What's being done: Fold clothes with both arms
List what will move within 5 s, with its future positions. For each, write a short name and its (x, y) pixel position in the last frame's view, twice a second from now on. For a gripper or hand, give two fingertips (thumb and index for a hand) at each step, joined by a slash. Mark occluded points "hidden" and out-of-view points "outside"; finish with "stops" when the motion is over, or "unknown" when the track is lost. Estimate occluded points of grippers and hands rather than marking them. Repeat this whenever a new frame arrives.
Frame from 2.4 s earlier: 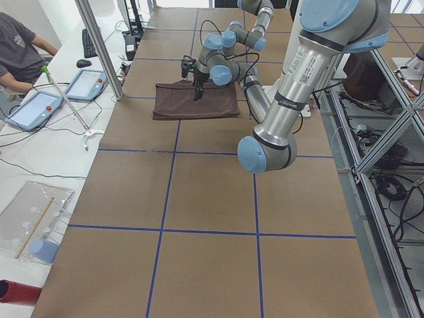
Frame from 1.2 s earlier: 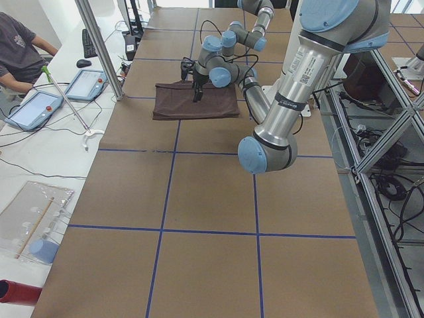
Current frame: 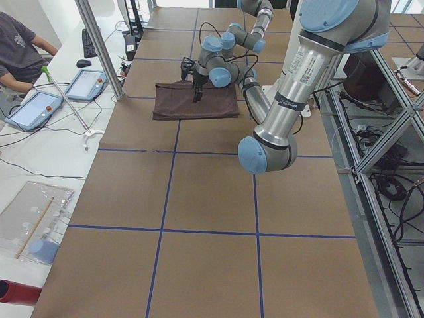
robot's right gripper: (227, 87)/(224, 77) (227, 86)/(224, 77) (225, 84)/(223, 74) (223, 82)/(221, 72) (222, 81)/(219, 74) (226, 84)/(222, 77) (226, 84)/(223, 80) (226, 85)/(225, 83) (227, 85)/(226, 83) (227, 83)/(227, 83) (227, 78)/(227, 78)

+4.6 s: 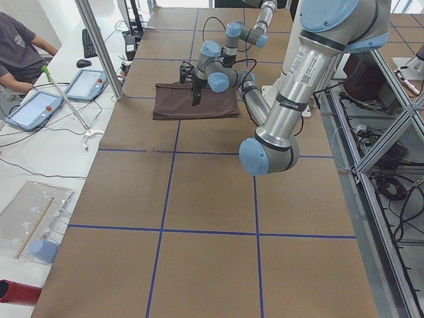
human hand on the left: (32, 85)/(35, 89) (32, 85)/(35, 89) (32, 85)/(35, 89) (32, 85)/(35, 89) (32, 85)/(35, 89) (32, 85)/(35, 89) (32, 85)/(35, 89) (34, 84)/(36, 88) (38, 81)/(39, 85) (33, 75)/(35, 80) (24, 68)/(27, 74)
robot's left gripper: (193, 105)/(193, 92) (193, 106)/(193, 93) (193, 107)/(193, 94) (192, 107)/(192, 94) (202, 109)/(199, 96) (226, 110)/(219, 98) (240, 114)/(232, 104) (243, 115)/(235, 106) (242, 113)/(239, 111) (241, 110)/(241, 110) (239, 108)/(238, 108)
robot's right gripper: (227, 82)/(227, 82) (227, 77)/(227, 77) (228, 75)/(227, 74) (225, 73)/(224, 68) (220, 64)/(219, 58) (218, 61)/(218, 55) (217, 60)/(217, 55) (217, 60)/(217, 55) (217, 60)/(217, 54) (218, 62)/(219, 57) (224, 71)/(228, 65)

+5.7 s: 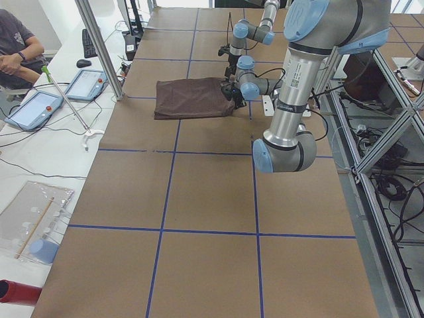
dark brown garment: (195, 99) (195, 99) (195, 99) (195, 99) (195, 99) (196, 99) (196, 98) (199, 98) (203, 98) (206, 98) (206, 98)
robot's left gripper: (237, 109)/(236, 108) (236, 108)/(236, 108) (236, 108)/(236, 107) (236, 108)/(236, 107) (237, 108)/(237, 107) (237, 108)/(236, 107) (236, 107)/(236, 107) (237, 106)/(237, 105) (245, 101)/(245, 100) (255, 97)/(255, 97) (234, 92)/(234, 91)
robot's right gripper: (227, 85)/(233, 78) (227, 85)/(233, 79) (227, 85)/(233, 78) (227, 85)/(233, 78) (227, 85)/(233, 78) (228, 85)/(232, 80) (228, 83)/(229, 82) (227, 82)/(227, 82) (236, 79)/(236, 79) (242, 78)/(242, 77) (222, 73)/(222, 72)

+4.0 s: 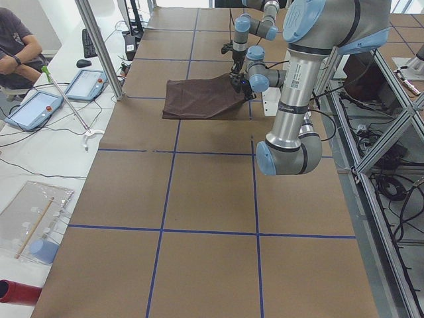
dark brown garment: (203, 98) (206, 98) (206, 98) (198, 99) (191, 100) stops
human hand on the right: (3, 58)/(0, 67) (3, 58)/(0, 67) (3, 58)/(0, 67) (3, 58)/(0, 67) (3, 58)/(1, 68) (5, 59)/(5, 70) (6, 60)/(9, 71) (5, 61)/(8, 70) stops
robot's left gripper: (246, 101)/(246, 100) (255, 97)/(255, 97) (233, 92)/(232, 91) (192, 98)/(192, 97) (170, 114)/(168, 106) (166, 119)/(165, 105) (163, 134)/(166, 119) (160, 178)/(171, 162) (169, 210)/(182, 191) (171, 217)/(182, 198) (172, 217)/(183, 197)
robot's right gripper: (236, 79)/(236, 79) (241, 78)/(241, 77) (220, 72)/(221, 72) (194, 77)/(194, 77) (175, 77)/(180, 75) (168, 69)/(176, 65) (175, 47)/(179, 40) (194, 21)/(195, 15) (204, 12)/(205, 7) (208, 9)/(209, 4) (211, 7)/(213, 3)

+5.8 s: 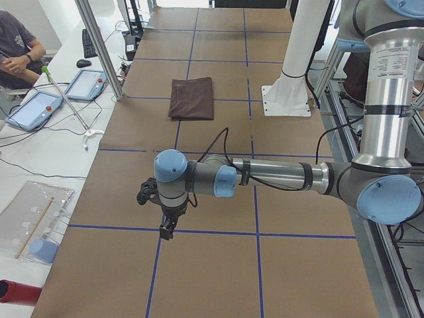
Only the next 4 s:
human hand on the right: (4, 62)/(6, 68) (4, 62)/(6, 68) (4, 62)/(6, 68) (5, 62)/(7, 68) (5, 62)/(8, 68) (5, 62)/(9, 68) (6, 63)/(10, 70) (7, 63)/(11, 72) (9, 64)/(13, 73)

